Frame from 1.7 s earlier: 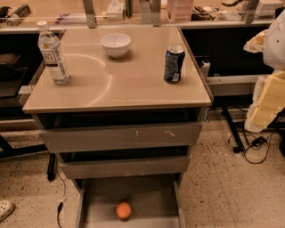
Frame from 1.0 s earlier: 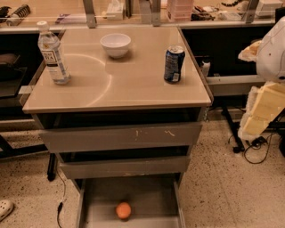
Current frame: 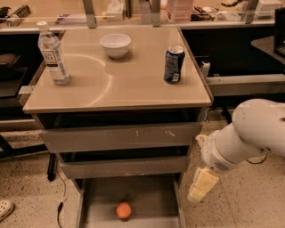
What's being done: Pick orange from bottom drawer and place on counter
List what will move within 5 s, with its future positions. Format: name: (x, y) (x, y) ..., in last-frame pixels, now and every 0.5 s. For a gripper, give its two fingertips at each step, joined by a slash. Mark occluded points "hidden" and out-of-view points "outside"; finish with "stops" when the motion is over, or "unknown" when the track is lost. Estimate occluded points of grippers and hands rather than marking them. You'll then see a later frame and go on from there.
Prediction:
robot gripper: (191, 199)/(197, 138) (178, 210)/(186, 154) (165, 221)/(175, 170) (156, 226)/(168, 181) (156, 226)/(167, 185) (154, 226)/(163, 185) (152, 225)/(158, 185) (151, 224)/(156, 185) (143, 223)/(149, 185) (135, 223)/(142, 186) (131, 224)/(139, 188)

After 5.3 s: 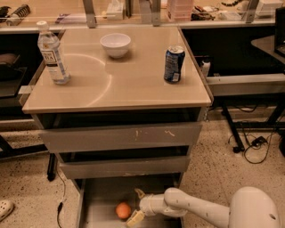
orange: (123, 210) (123, 210) (123, 210) (123, 210) (123, 210) (123, 211) (122, 213) (121, 212) (120, 208) (119, 204) (118, 200)
robot gripper: (127, 225)/(135, 190) (125, 226)/(132, 192) (123, 226)/(129, 193) (121, 226)/(127, 195) (118, 226)/(125, 196) (117, 224)/(121, 200) (116, 221)/(119, 203) (115, 220)/(119, 202) (113, 216)/(117, 198) (112, 213)/(117, 193) (110, 210)/(116, 188)

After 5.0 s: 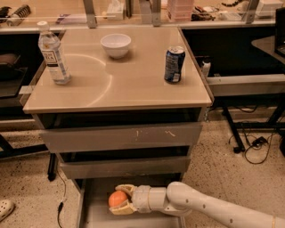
orange: (118, 200) (118, 198) (116, 192) (114, 185) (112, 178) (111, 169) (110, 159) (110, 139) (110, 118) (112, 99) (117, 83)
robot gripper: (110, 210)/(116, 188) (109, 208)/(115, 185) (107, 203)/(113, 179) (105, 196)/(111, 171) (102, 189)/(109, 163) (100, 181)/(108, 153) (98, 172)/(107, 142) (96, 152)/(107, 122) (97, 130)/(108, 100) (99, 110)/(111, 81) (105, 94)/(115, 68)

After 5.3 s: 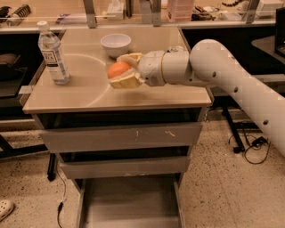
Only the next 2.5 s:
robot gripper: (110, 83)/(118, 59) (110, 77)/(118, 57) (109, 78)/(115, 58) stops

